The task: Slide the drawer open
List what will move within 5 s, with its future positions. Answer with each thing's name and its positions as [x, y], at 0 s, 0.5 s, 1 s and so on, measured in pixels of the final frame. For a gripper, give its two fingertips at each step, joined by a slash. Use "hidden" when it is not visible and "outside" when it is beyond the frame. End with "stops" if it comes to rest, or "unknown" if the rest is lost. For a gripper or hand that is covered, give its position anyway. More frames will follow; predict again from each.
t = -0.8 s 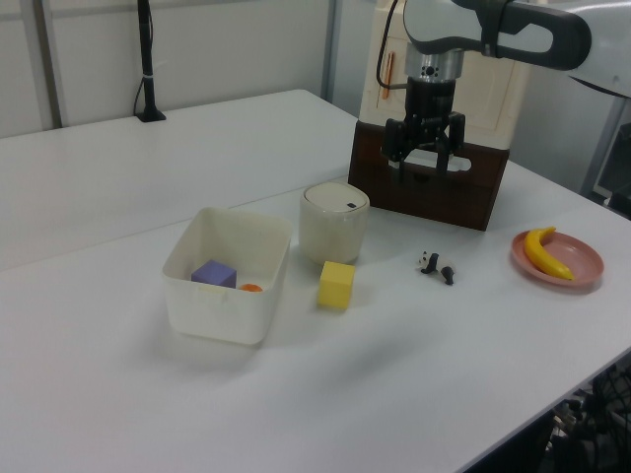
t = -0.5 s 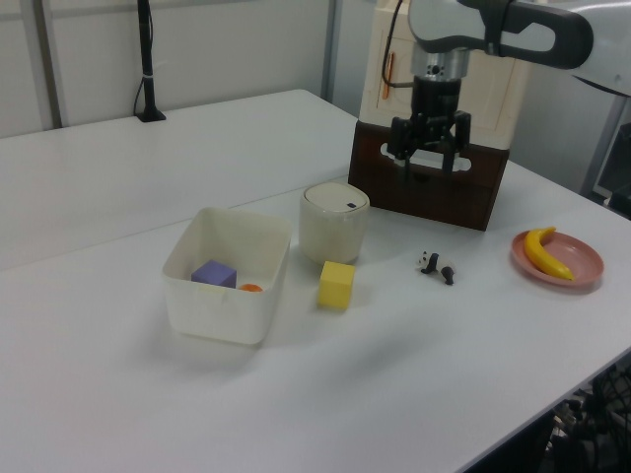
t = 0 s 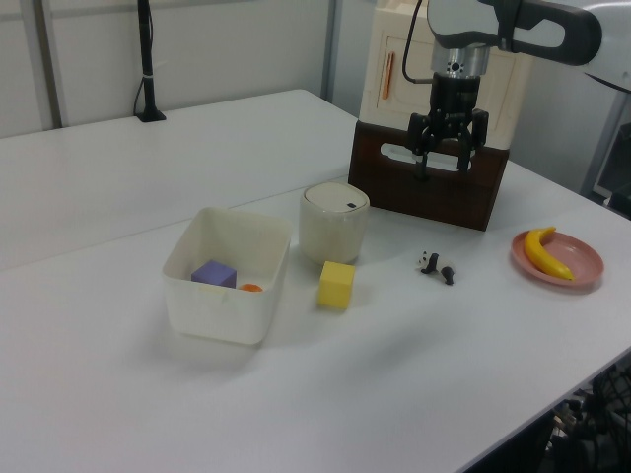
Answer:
gripper: [462, 170]/[421, 175] [460, 175]/[440, 177] [451, 175]/[443, 175] [448, 175]/[441, 176] [440, 177]/[432, 177] [430, 170]/[422, 171] [459, 127]/[451, 132] [455, 151]/[449, 157] [449, 156]/[443, 162] [445, 166]/[439, 172] [433, 171]/[428, 177]

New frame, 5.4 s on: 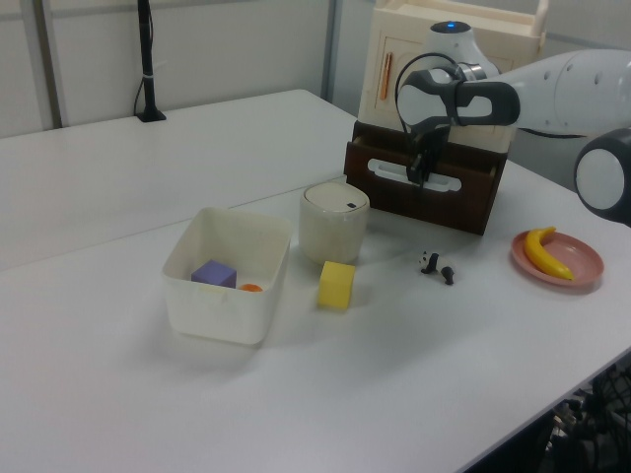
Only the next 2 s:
gripper: [423, 186]/[418, 192] [409, 197]/[405, 203] [421, 146]/[399, 160] [441, 158]/[406, 166] [448, 162]/[410, 169]

